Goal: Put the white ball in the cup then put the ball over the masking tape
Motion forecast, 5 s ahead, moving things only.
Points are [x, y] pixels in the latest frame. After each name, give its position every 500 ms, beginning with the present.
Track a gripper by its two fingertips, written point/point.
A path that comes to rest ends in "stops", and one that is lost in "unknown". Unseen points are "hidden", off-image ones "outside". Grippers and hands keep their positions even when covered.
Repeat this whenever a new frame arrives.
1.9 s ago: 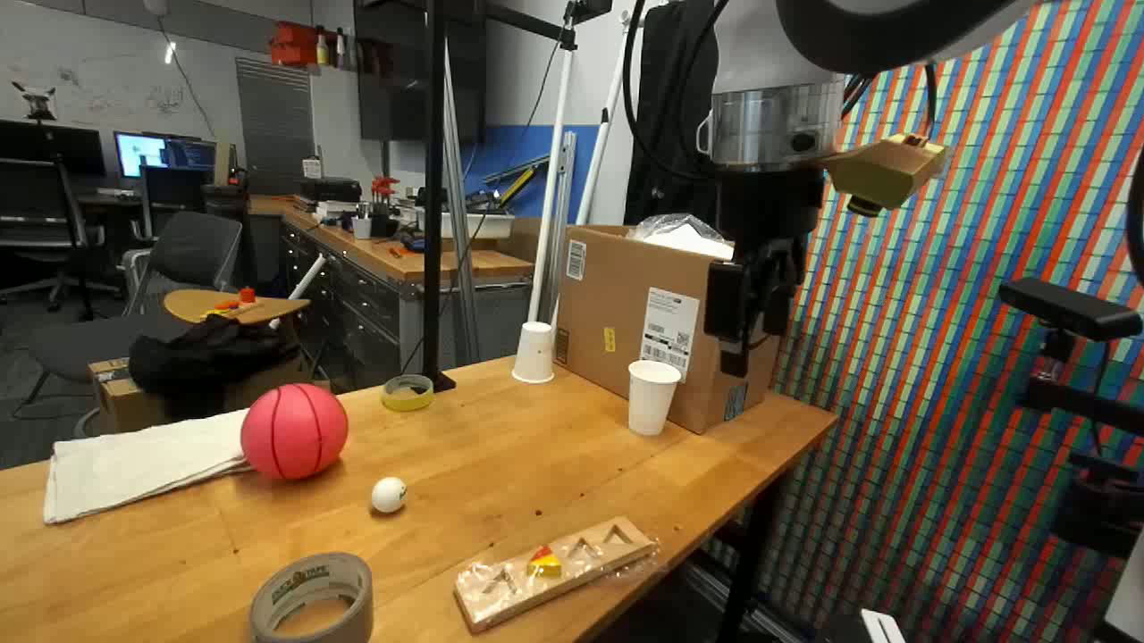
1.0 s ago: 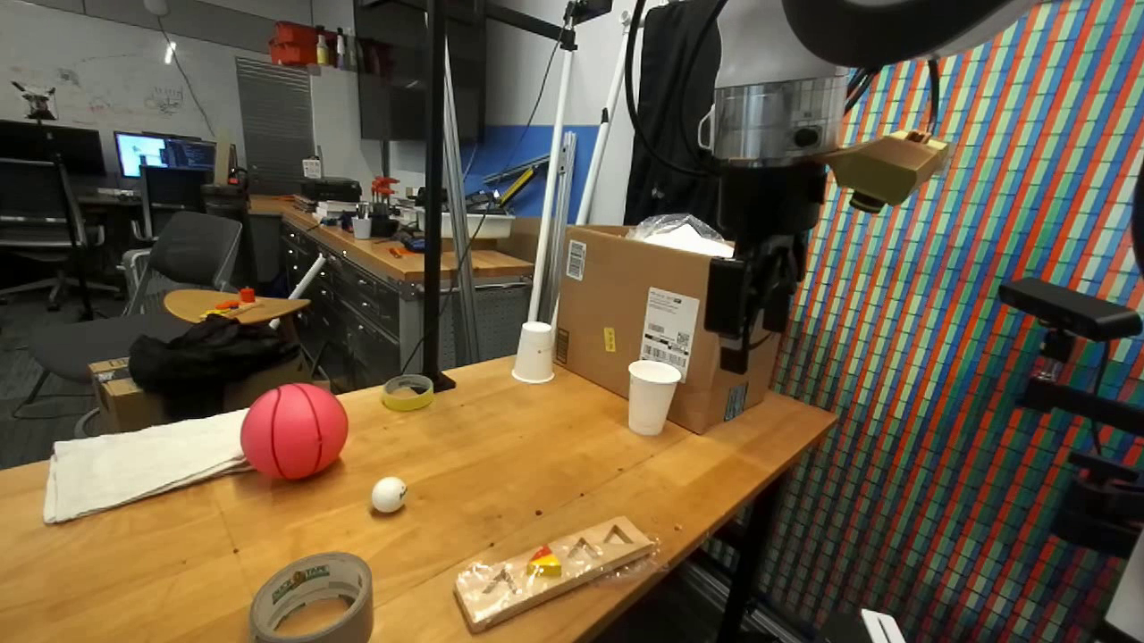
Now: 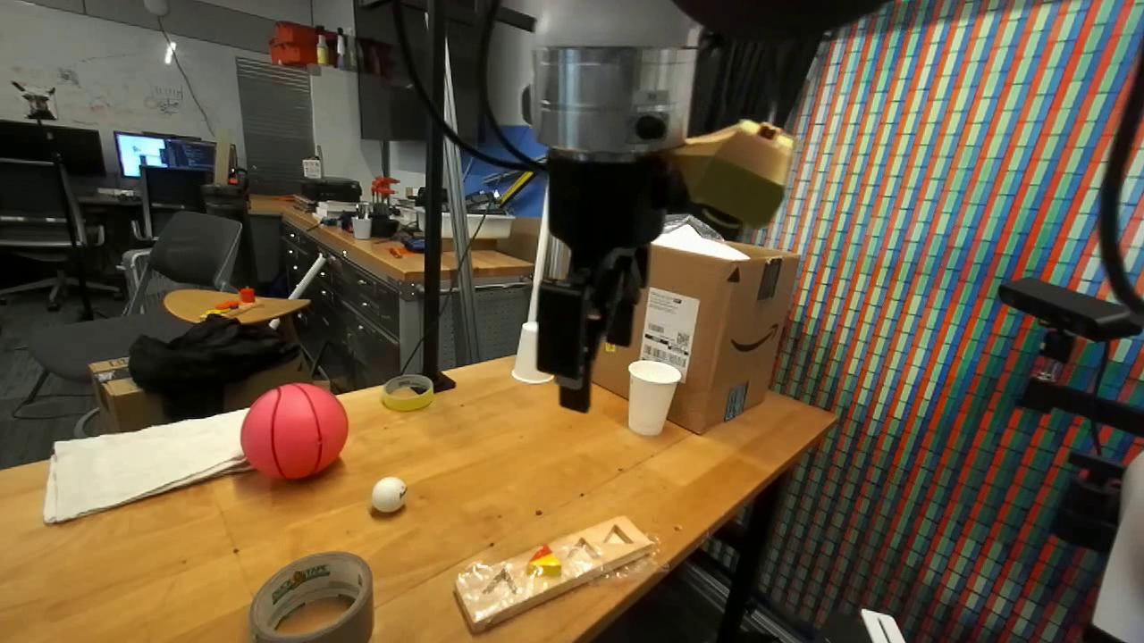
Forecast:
small white ball: [388, 495] [388, 495] [388, 495] [388, 495] [388, 495] [388, 495] [388, 495] [390, 484] [396, 462] [425, 411] [495, 367]
gripper: [617, 341]/[578, 401] [449, 288]/[407, 344] [386, 327]/[351, 380] [394, 379]/[364, 432] [381, 433]/[352, 492] [385, 449]/[359, 505] [399, 464]/[376, 517] [400, 480]/[386, 511] [395, 475]/[384, 499] [436, 404]/[425, 424] [494, 353]/[484, 370]

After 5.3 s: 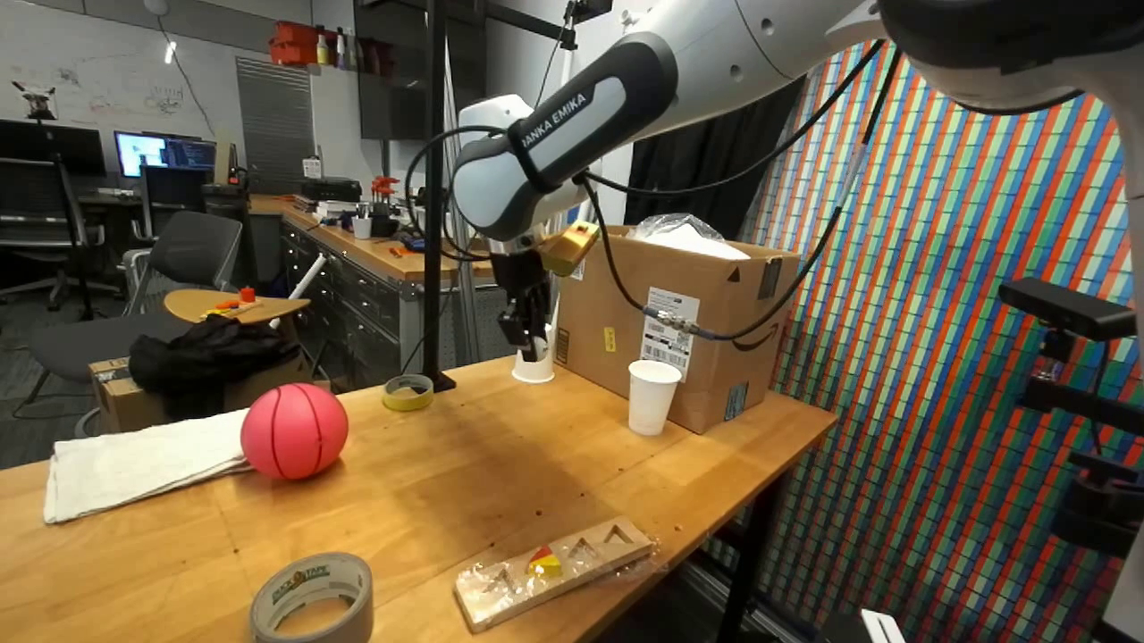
small white ball: [534, 348] [575, 330] [616, 311] hidden hidden hidden hidden hidden hidden hidden hidden
gripper: [540, 345]/[531, 360] [608, 339]/[601, 351] [629, 315]/[629, 329] [641, 294]/[648, 308] [653, 320]/[665, 332] [656, 330]/[669, 341] [644, 319]/[673, 343] [600, 314]/[624, 343] [506, 326]/[522, 358] [364, 350]/[364, 395] [255, 355]/[260, 410]

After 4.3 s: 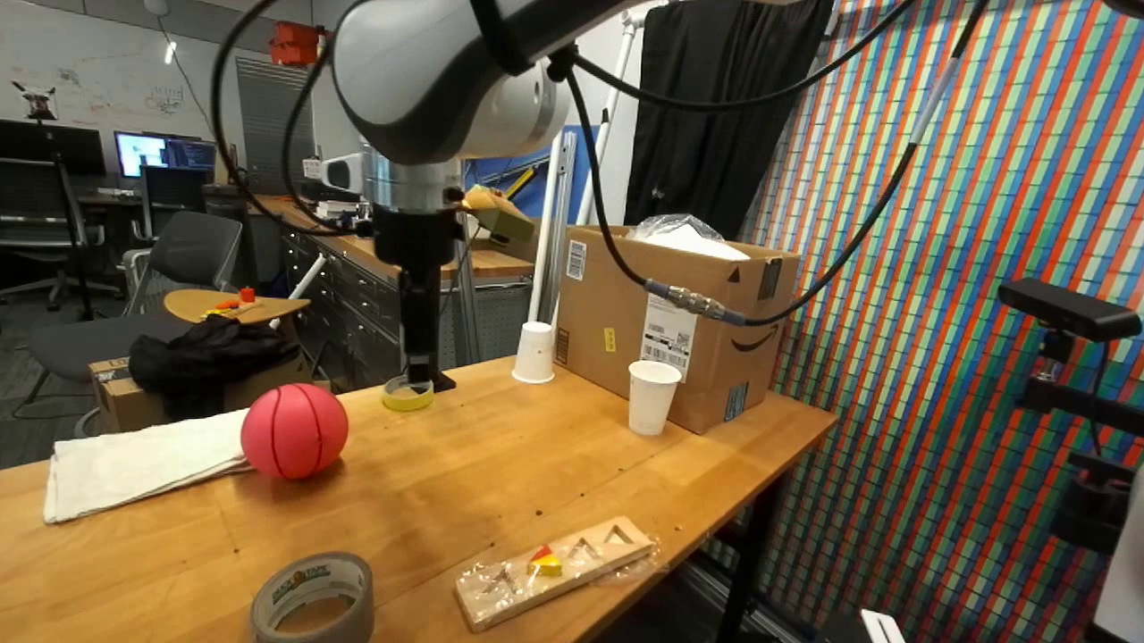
gripper: [415, 340]/[420, 379] [286, 361]/[286, 415] [232, 342]/[246, 394] [282, 331]/[304, 373] [284, 383]/[302, 420] [275, 388]/[292, 425] [245, 379]/[263, 416] [274, 379]/[294, 414] [292, 382]/[305, 404] [300, 380]/[301, 382] [300, 348]/[304, 355]

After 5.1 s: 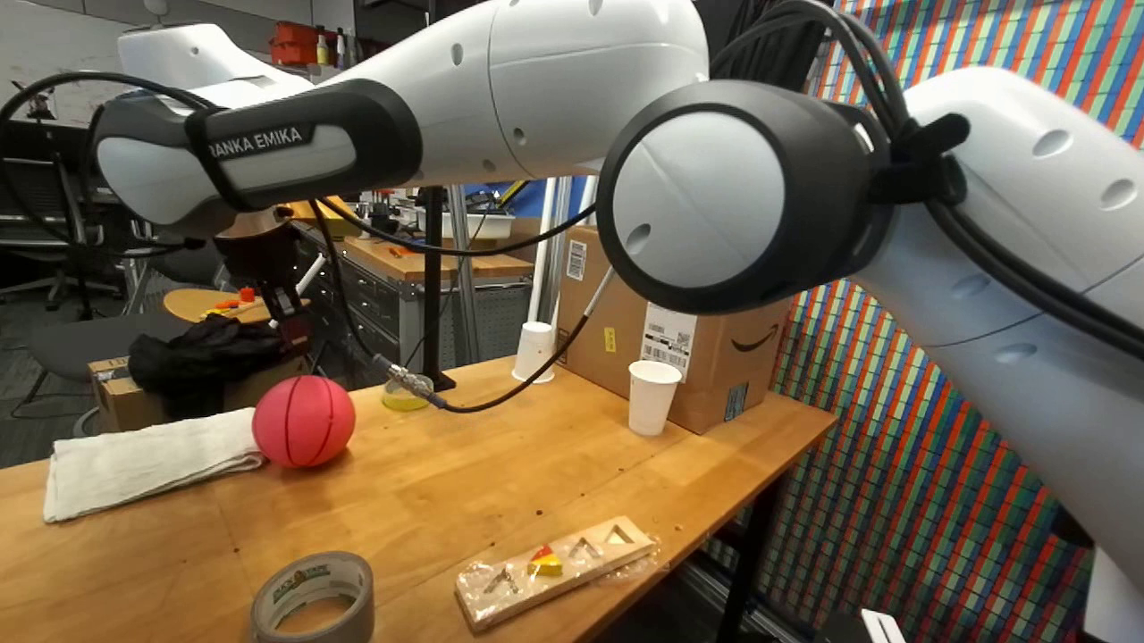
pink mini basketball: [304, 422] [302, 427] [301, 432] [303, 432] [307, 429] [325, 426] [357, 425] [387, 427] [374, 477] [292, 509] [268, 509]
gripper: [300, 339]/[306, 351] [293, 334]/[311, 365] [302, 368]/[323, 400] [314, 384]/[333, 414] [326, 399]/[334, 413] [336, 380]/[341, 388] [387, 364]/[390, 373] [413, 385]/[416, 398] [416, 423]/[420, 441] [329, 450]/[333, 472] [295, 429]/[298, 449]

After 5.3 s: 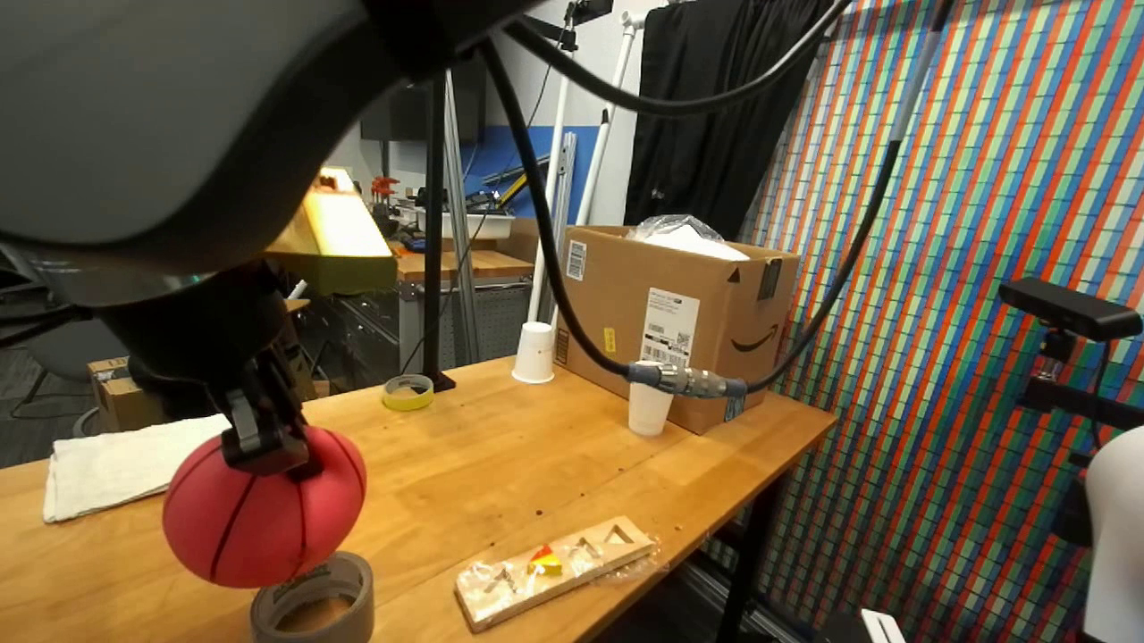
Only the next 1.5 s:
pink mini basketball: [265, 505] [284, 535] [290, 546] [307, 550]
gripper: [304, 447]/[307, 466] [321, 476]/[326, 497] [313, 454]/[327, 519] [335, 350]/[347, 426]

